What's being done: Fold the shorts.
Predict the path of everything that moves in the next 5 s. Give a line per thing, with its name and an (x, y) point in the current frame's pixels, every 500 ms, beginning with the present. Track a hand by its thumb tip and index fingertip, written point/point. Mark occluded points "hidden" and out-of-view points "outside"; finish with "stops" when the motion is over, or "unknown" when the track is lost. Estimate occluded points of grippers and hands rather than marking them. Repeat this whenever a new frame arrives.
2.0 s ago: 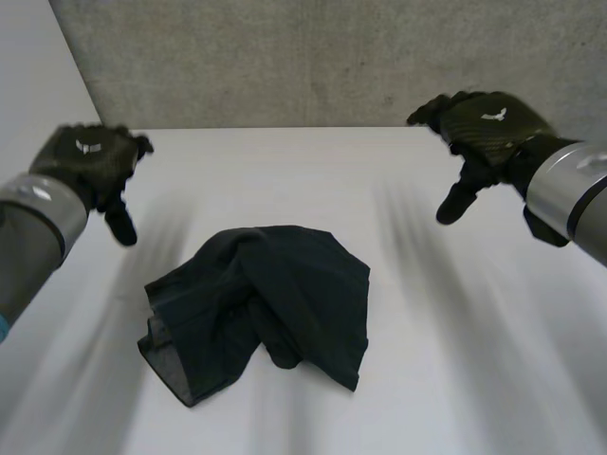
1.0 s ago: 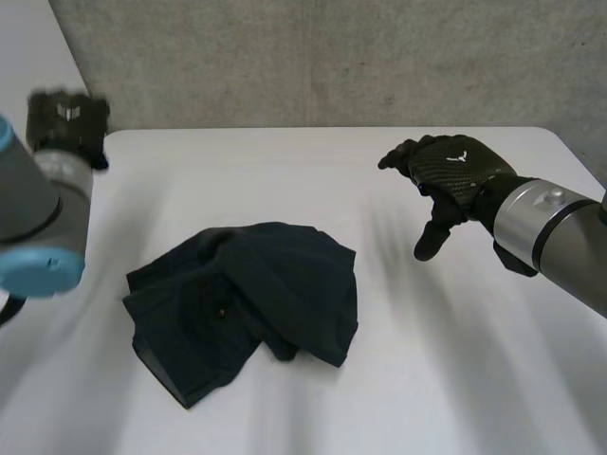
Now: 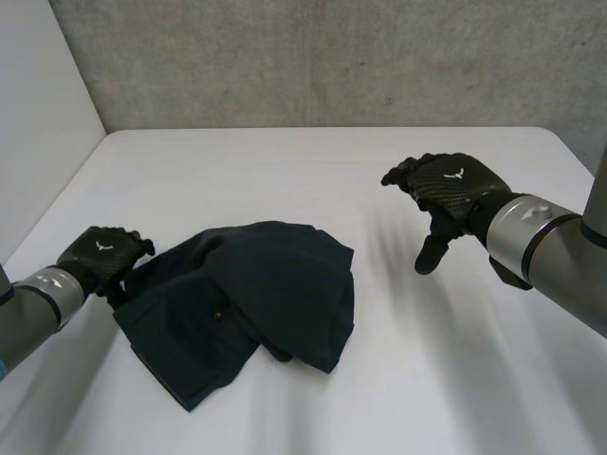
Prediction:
dark green shorts: (238, 302) (238, 302) (231, 297) (220, 256) (290, 207) (332, 296) (332, 296) (345, 261) (371, 268) (353, 284) (345, 283)
left robot hand: (120, 304)/(152, 251) (103, 296)/(130, 240) (133, 271)/(154, 237) (156, 185)/(168, 159) (327, 146)/(356, 95) (318, 232)/(368, 151) (222, 282)/(242, 233) (241, 249)/(253, 220) (346, 311)/(358, 261) (259, 295)/(276, 227) (228, 296)/(251, 226)
right robot hand: (421, 269)/(384, 182) (417, 279)/(377, 194) (414, 285)/(373, 200) (432, 268)/(397, 181) (508, 196)/(491, 104) (500, 227)/(475, 145) (452, 317)/(437, 263) (459, 183)/(447, 157) (413, 181)/(390, 110) (415, 314)/(392, 237) (416, 347)/(397, 278)

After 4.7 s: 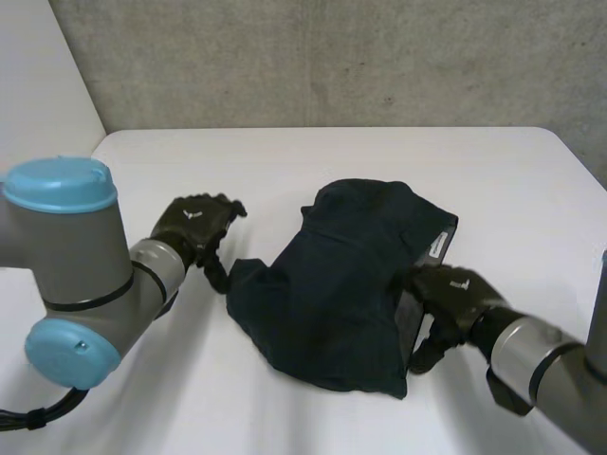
dark green shorts: (345, 290) (345, 278) (345, 265) (323, 166) (304, 263) (311, 258) (313, 258) (313, 257) (307, 178) (305, 123) (308, 130)
left robot hand: (224, 288)/(244, 213) (231, 300)/(256, 234) (239, 313)/(267, 254) (200, 118)/(223, 78) (227, 282)/(245, 233) (206, 278)/(223, 220) (198, 295)/(217, 246) (202, 293)/(220, 250) (201, 265)/(214, 236) outside (191, 107)/(199, 83)
right robot hand: (415, 368)/(393, 287) (417, 333)/(399, 273) (418, 298)/(406, 258) (471, 134)/(453, 96) (406, 255)/(379, 214) (421, 240)/(409, 211) (422, 241)/(411, 212) (420, 240)/(408, 211) (418, 238)/(407, 209) outside (430, 124)/(414, 99)

